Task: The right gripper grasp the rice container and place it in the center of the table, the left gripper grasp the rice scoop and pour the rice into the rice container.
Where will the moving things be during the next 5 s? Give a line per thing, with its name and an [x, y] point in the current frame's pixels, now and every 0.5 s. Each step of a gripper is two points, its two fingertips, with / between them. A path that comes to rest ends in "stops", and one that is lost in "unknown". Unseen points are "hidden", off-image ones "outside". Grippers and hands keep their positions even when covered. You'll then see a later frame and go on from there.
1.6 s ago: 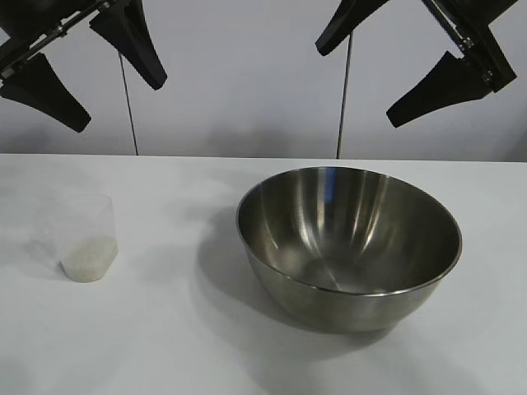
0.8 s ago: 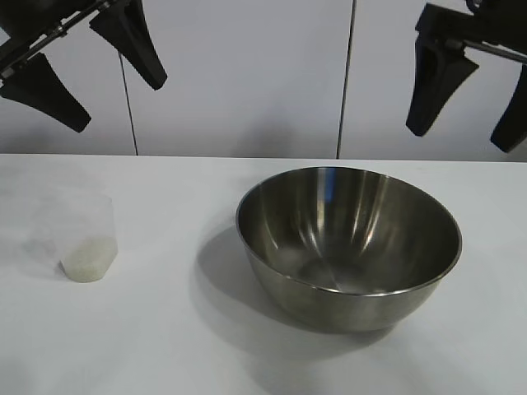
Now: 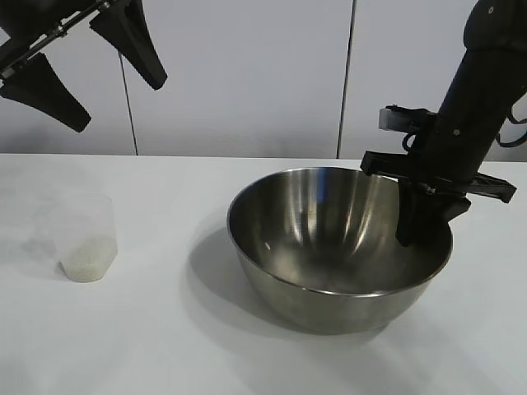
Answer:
stainless steel bowl: [340, 249] [290, 247] [241, 245] [214, 250] stops
left gripper: [83, 128]/[160, 86] [85, 125]/[161, 83] [86, 123]/[162, 81] [86, 122]/[162, 81] [86, 122]/[162, 81] [87, 121]/[162, 80] [87, 120]/[163, 80] [88, 120]/[163, 80] [88, 120]/[163, 79] [89, 116]/[164, 75] [91, 109]/[166, 67]
right gripper: [403, 243]/[422, 240] [366, 224]/[380, 221] [328, 204]/[339, 203] [303, 200]/[324, 201] [362, 112]/[422, 113] [463, 26]/[525, 18] outside outside outside outside outside

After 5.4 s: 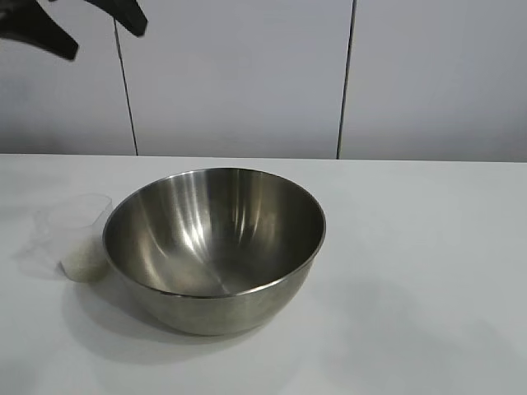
left gripper: [73, 55]/[142, 32] outside outside outside outside [10, 254]/[0, 230] [27, 250]/[0, 226] [43, 245]/[2, 222] [61, 244]/[18, 217] [67, 229]/[48, 219] [62, 223]/[51, 217]

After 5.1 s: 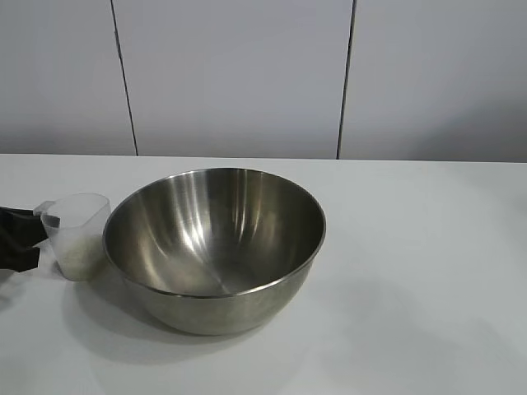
clear plastic rice scoop: [77, 235] [64, 185] [69, 122] [123, 124] [147, 144] [165, 155] [167, 112] [176, 100] [169, 62] [96, 54] [47, 112]
left gripper: [59, 222]/[49, 216] [48, 165]/[39, 160] [57, 87]/[50, 79] [112, 82]/[107, 70] [151, 99]/[153, 87] [188, 111]/[192, 99] [200, 68]/[208, 55] [210, 58]/[217, 45] [179, 22]/[178, 10] [77, 26]/[72, 16] [14, 105]/[7, 94]

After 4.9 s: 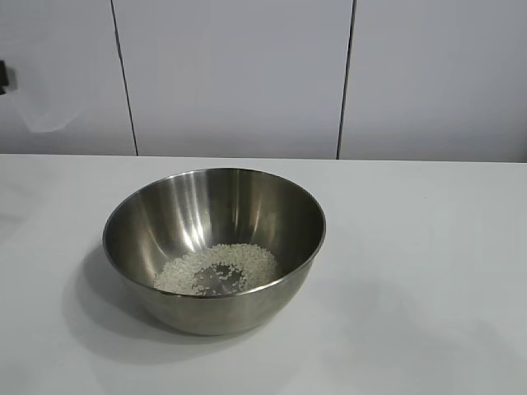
clear plastic rice scoop: [48, 89] [44, 179] [42, 218] [49, 239] stops
left gripper: [12, 81]/[5, 69] [19, 169]/[12, 160] [21, 202]/[14, 193] [23, 227]/[17, 220] outside outside outside outside outside outside outside

